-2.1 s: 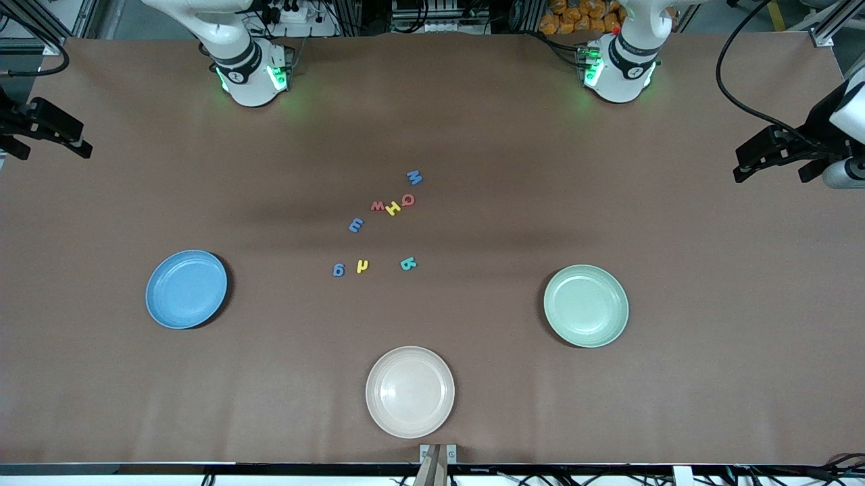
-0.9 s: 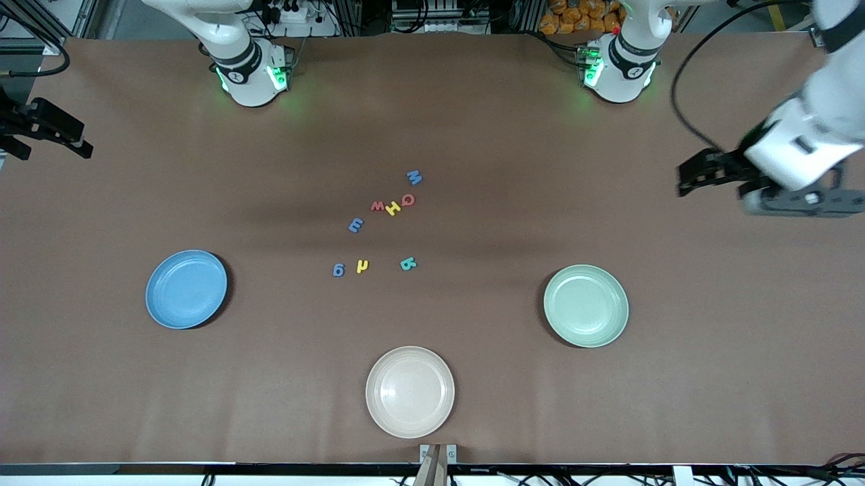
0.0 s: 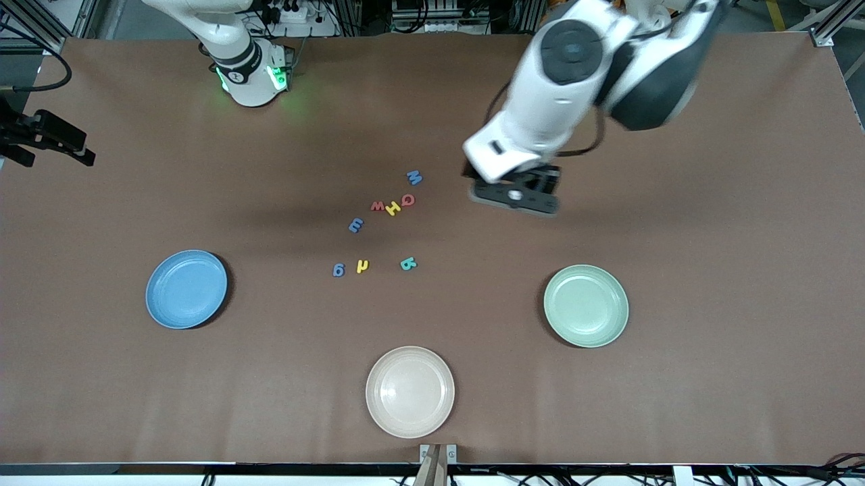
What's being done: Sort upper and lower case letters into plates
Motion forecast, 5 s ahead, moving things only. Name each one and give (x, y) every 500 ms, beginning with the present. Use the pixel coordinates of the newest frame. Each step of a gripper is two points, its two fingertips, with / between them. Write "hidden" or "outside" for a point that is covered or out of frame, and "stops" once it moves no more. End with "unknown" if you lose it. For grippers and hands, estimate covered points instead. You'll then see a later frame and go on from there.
robot's left gripper: (480, 187)/(528, 197) (411, 181)/(452, 183) (394, 186)/(430, 178) (400, 184)/(432, 173) (405, 185)/(436, 174) (401, 183)/(430, 173) (403, 185)/(429, 177) (400, 184)/(424, 176) (408, 183)/(419, 180) (413, 211)/(425, 207) (507, 277)/(521, 271)
robot's right gripper: (38, 163)/(93, 161) (38, 163)/(92, 162) (35, 163)/(90, 163) (36, 165)/(91, 164) (36, 165)/(91, 164) (36, 165)/(90, 165) (39, 164)/(93, 163) (42, 164)/(95, 163) (44, 162)/(97, 161) (48, 164)/(100, 163) (83, 170)/(133, 167)

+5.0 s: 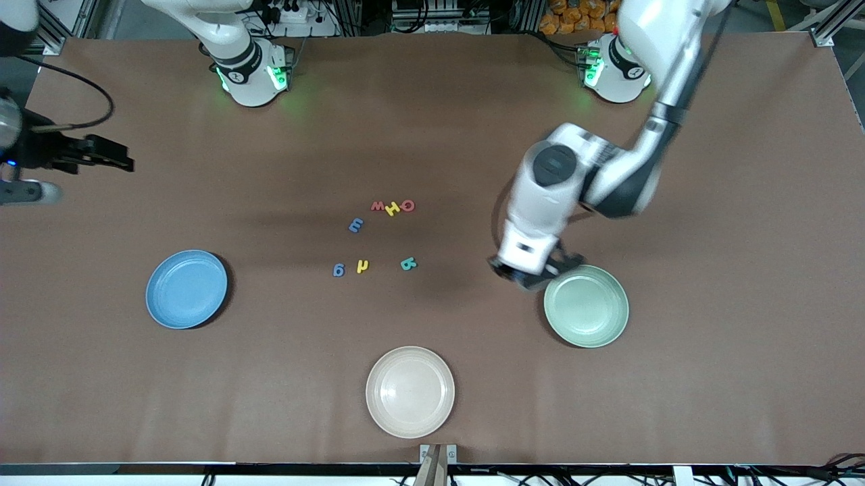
robot's left gripper: (509, 278)/(523, 273) (601, 310)/(615, 305) (594, 317)/(621, 306) (597, 318)/(634, 303) (593, 316)/(632, 301) (611, 301)/(657, 290) (663, 277)/(715, 270) (704, 256)/(759, 248) (715, 255)/(770, 248) (711, 254)/(766, 248) (693, 253)/(747, 249)
robot's right gripper: (84, 170)/(135, 167) (150, 210)/(198, 206) (258, 242)/(300, 246) (315, 251)/(353, 260) (331, 265)/(367, 274) (341, 248)/(372, 263) (338, 219)/(363, 239) (359, 190)/(373, 218) (363, 188)/(371, 217) (371, 192)/(377, 221) (377, 193)/(382, 222)

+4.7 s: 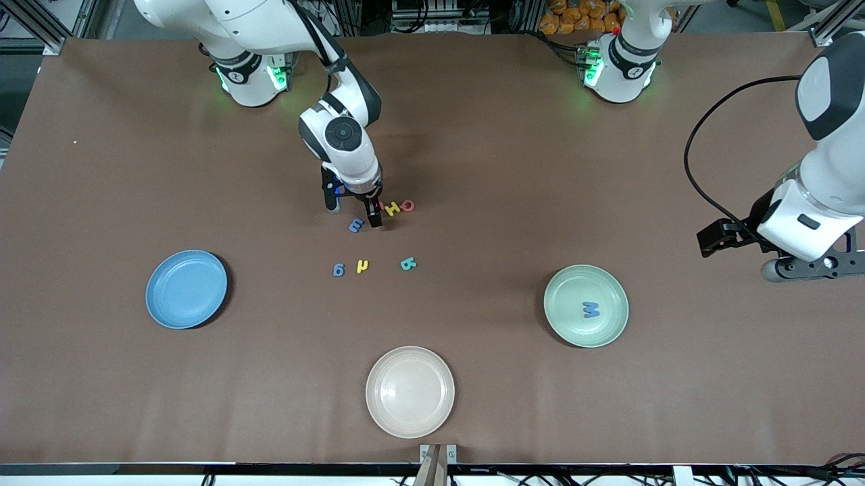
red letter w: (377, 207) hidden hidden (373, 211) (343, 235) hidden (201, 285) hidden (207, 282) stops
robot's left gripper: (705, 253)/(760, 248) (667, 254)/(719, 249) (607, 272)/(654, 266) (556, 284)/(600, 274) (504, 283)/(543, 269) (455, 272)/(492, 257) (425, 268)/(461, 254) (407, 270)/(439, 260) (398, 269)/(431, 275) (395, 259)/(417, 277) (397, 261)/(412, 278)
robot's right gripper: (373, 192)/(379, 221) (377, 193)/(382, 222) (382, 201)/(384, 212) (378, 206)/(381, 215) (338, 233)/(342, 242) (256, 260)/(262, 268) (183, 269)/(194, 278) (183, 262)/(210, 285) (219, 262)/(244, 286) (210, 270)/(233, 295) (197, 282)/(220, 307)

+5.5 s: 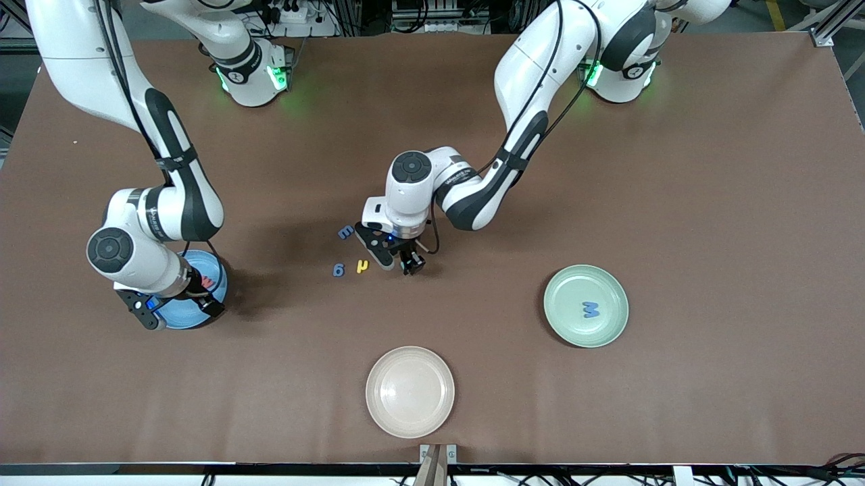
robot's left gripper: (392, 255)/(405, 272) (391, 254)/(404, 270) (391, 253)/(405, 270) (395, 252)/(408, 269) (396, 254)/(407, 268) (407, 263)/(414, 271) (465, 281)/(475, 287) (587, 292)/(600, 296) (604, 296)/(619, 299) (619, 305)/(662, 312) (616, 282)/(663, 293)
robot's right gripper: (197, 282)/(220, 307) (198, 282)/(220, 307) (198, 282)/(221, 307) (198, 282)/(221, 307) (199, 282)/(222, 307) (204, 281)/(227, 306) (267, 272)/(299, 286) (310, 265)/(343, 269) (318, 265)/(351, 269) (324, 267)/(349, 270) (322, 276)/(332, 278)

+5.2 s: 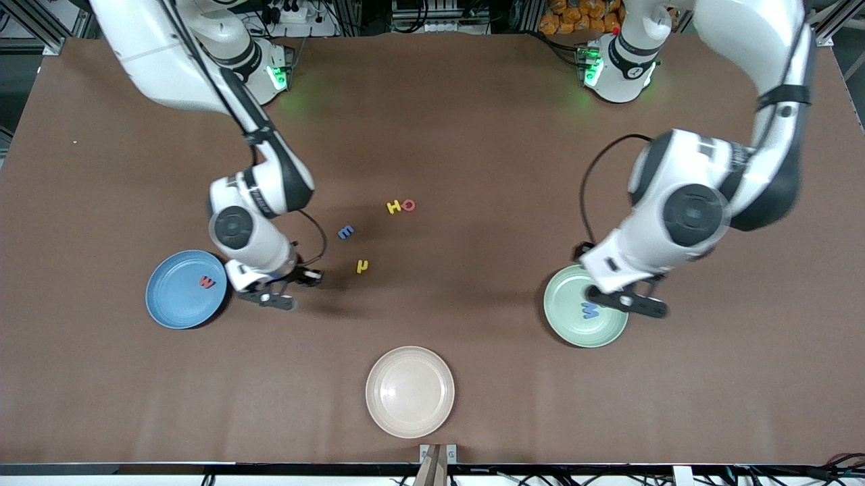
robot's left gripper: (582, 265)/(628, 275) (496, 225)/(538, 234) (425, 190)/(461, 208) (404, 180)/(429, 202) (396, 179)/(416, 204) (402, 183)/(420, 208) (403, 186)/(421, 210) (401, 193)/(416, 216) (401, 197)/(413, 215) (403, 207)/(410, 217) (443, 252)/(454, 260)
robot's right gripper: (299, 281)/(309, 283) (208, 288)/(219, 291) (168, 285)/(190, 292) (168, 282)/(205, 295) (169, 282)/(205, 295) (169, 281)/(205, 294) (169, 281)/(205, 294) (169, 281)/(205, 294) (169, 281)/(205, 294) (169, 281)/(205, 294) (209, 281)/(245, 292)

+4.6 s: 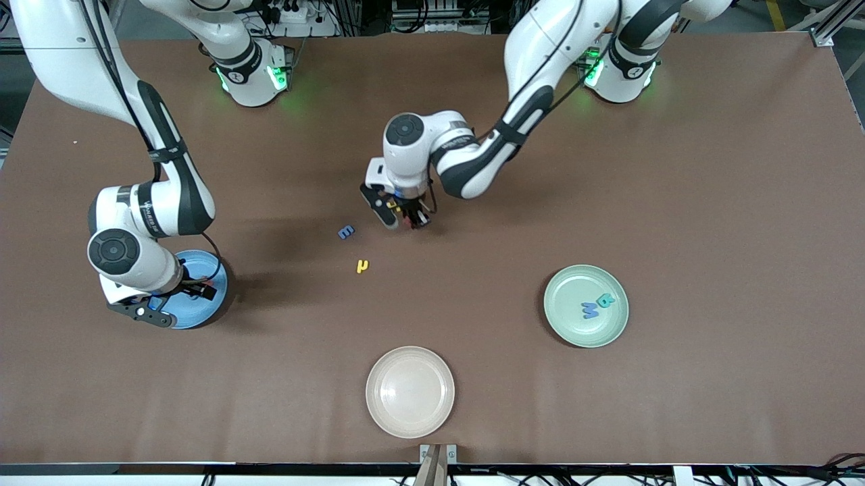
red letter Q: (407, 220) hidden hidden hidden (595, 323) stops
robot's left gripper: (406, 217)/(414, 226) (469, 265)/(483, 272) (572, 297)/(587, 301) (597, 306)/(628, 309) (633, 310)/(680, 313) (646, 290)/(697, 291) (630, 272)/(682, 276) (607, 262)/(660, 269) (513, 230)/(562, 235) (390, 202)/(433, 199) (364, 205)/(401, 200)
robot's right gripper: (170, 281)/(207, 294) (236, 279)/(272, 288) (323, 271)/(358, 274) (348, 266)/(382, 267) (352, 264)/(386, 266) (352, 263)/(385, 265) (356, 263)/(381, 265) (357, 268)/(367, 270) (277, 294)/(287, 298) (183, 300)/(193, 305) (153, 291)/(170, 298)

